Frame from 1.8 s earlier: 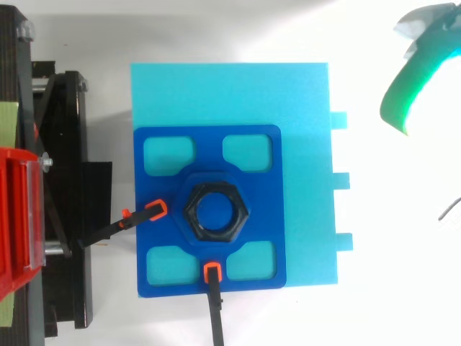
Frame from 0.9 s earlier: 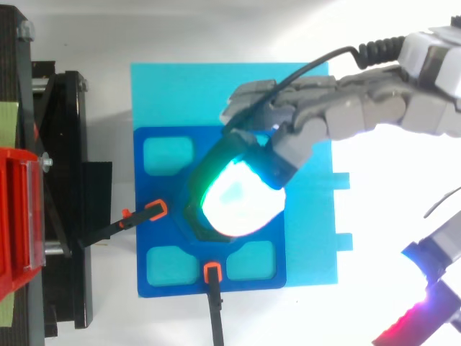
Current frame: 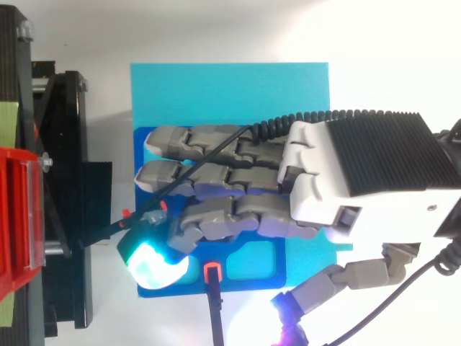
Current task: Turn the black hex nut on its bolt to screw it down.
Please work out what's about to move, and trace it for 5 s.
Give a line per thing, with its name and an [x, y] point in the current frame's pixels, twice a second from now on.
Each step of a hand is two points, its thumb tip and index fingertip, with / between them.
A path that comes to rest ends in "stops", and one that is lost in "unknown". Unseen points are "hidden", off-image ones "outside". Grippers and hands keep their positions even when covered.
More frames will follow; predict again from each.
five-fingered robot hand: [249, 332]/[157, 274] [239, 330]/[158, 273] [231, 329]/[158, 273] [226, 329]/[156, 275] [216, 319]/[153, 267] [209, 310]/[154, 260] [207, 303]/[161, 253] [205, 294]/[167, 244] [205, 280]/[170, 231] [209, 256]/[174, 209] [210, 245]/[177, 196]

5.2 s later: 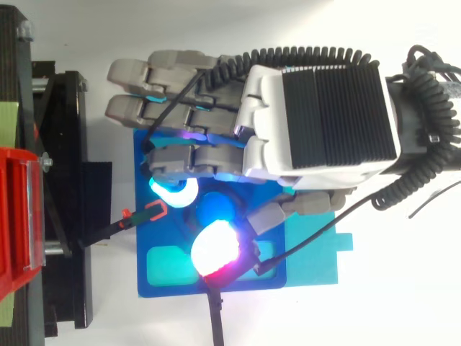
five-fingered robot hand: [209, 246]/[178, 195] [205, 281]/[172, 227] [201, 316]/[166, 258] [199, 341]/[162, 280] [201, 322]/[168, 261] [204, 303]/[173, 242] [212, 272]/[175, 215] [220, 241]/[177, 187] [210, 285]/[156, 226] [202, 312]/[155, 252] [200, 318]/[159, 259]

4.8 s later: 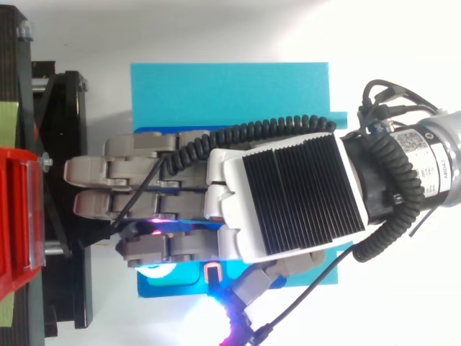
five-fingered robot hand: [198, 326]/[157, 267] [202, 307]/[163, 248] [210, 288]/[171, 232] [224, 252]/[175, 200] [220, 290]/[163, 236] [216, 328]/[152, 271] [213, 332]/[155, 276] [212, 314]/[166, 260] [215, 305]/[169, 253] [216, 307]/[169, 254] [216, 310]/[169, 258]

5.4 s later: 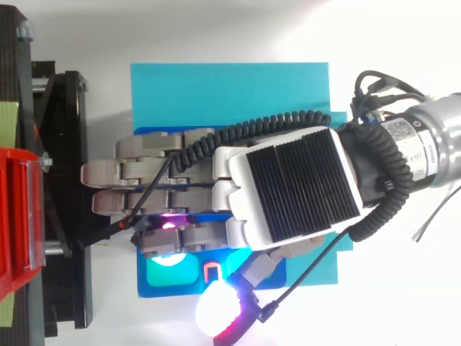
five-fingered robot hand: [212, 305]/[169, 254] [203, 317]/[156, 265] [201, 323]/[156, 270] [202, 310]/[164, 260] [202, 307]/[166, 257] [205, 303]/[168, 253] [212, 288]/[169, 241] [220, 265]/[170, 221] [224, 249]/[173, 204] [220, 262]/[167, 215] [212, 289]/[160, 241]

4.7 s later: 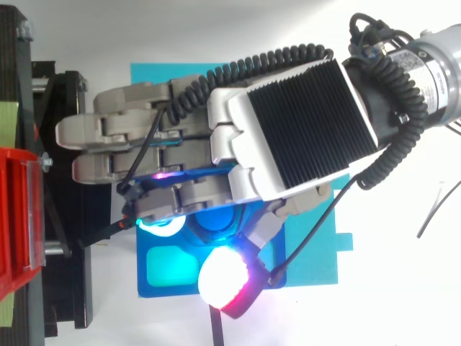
five-fingered robot hand: [218, 272]/[164, 225] [209, 299]/[158, 251] [211, 299]/[163, 251] [215, 299]/[170, 251] [217, 288]/[170, 242] [219, 274]/[168, 230] [220, 261]/[166, 218] [218, 258]/[166, 211] [202, 263]/[135, 250] [205, 265]/[143, 262] [223, 297]/[140, 261]

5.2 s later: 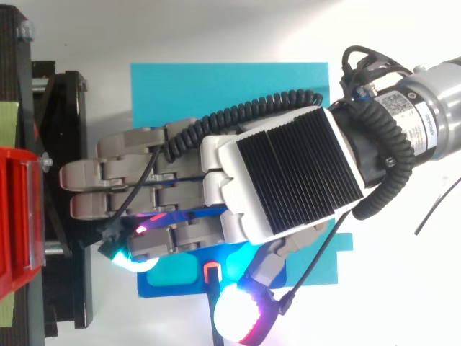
five-fingered robot hand: [230, 310]/[138, 260] [220, 262]/[164, 245] [238, 282]/[160, 244] [235, 255]/[159, 236] [238, 252]/[167, 236] [243, 250]/[171, 231] [264, 265]/[173, 240] [285, 281]/[174, 249] [329, 263]/[221, 225] [373, 245]/[268, 201] [416, 227]/[316, 177]

